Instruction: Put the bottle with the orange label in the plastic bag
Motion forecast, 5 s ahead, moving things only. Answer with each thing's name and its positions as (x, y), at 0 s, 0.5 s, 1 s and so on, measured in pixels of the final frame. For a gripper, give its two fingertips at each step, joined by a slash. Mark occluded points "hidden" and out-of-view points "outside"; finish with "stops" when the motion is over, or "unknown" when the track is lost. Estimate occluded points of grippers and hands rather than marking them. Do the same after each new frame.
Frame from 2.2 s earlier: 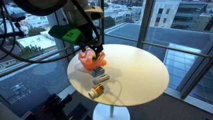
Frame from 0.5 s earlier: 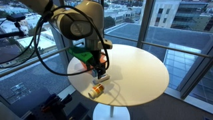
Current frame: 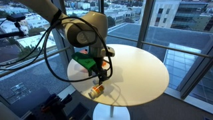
white bottle with orange label: (96, 91) (96, 91) (96, 91) (96, 91) (97, 91) (97, 90) (98, 81) (95, 68) (88, 59) (83, 56) (82, 55)
gripper: (100, 84)/(90, 77) (104, 89)/(95, 80) (104, 92)/(96, 84) (104, 94)/(96, 86) (103, 95)/(97, 89) (103, 94)/(98, 88) (104, 83)/(98, 78) (100, 69)/(94, 66) (94, 59)/(88, 57) (87, 56)/(81, 54) (86, 56)/(80, 54)

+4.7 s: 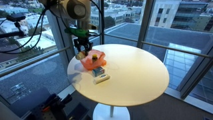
white bottle with orange label: (82, 55) (82, 55) (83, 56) (84, 57) (86, 58) (87, 58) (88, 61) (89, 62) stops
gripper: (86, 56)/(80, 54) (86, 56)/(80, 54) (87, 56)/(81, 54) (89, 57)/(83, 56) (91, 56)/(85, 55) (92, 58)/(86, 57) (92, 59)/(86, 58) (93, 58)/(84, 57) (93, 56)/(84, 55) (97, 56)/(87, 54) (96, 54)/(86, 51)

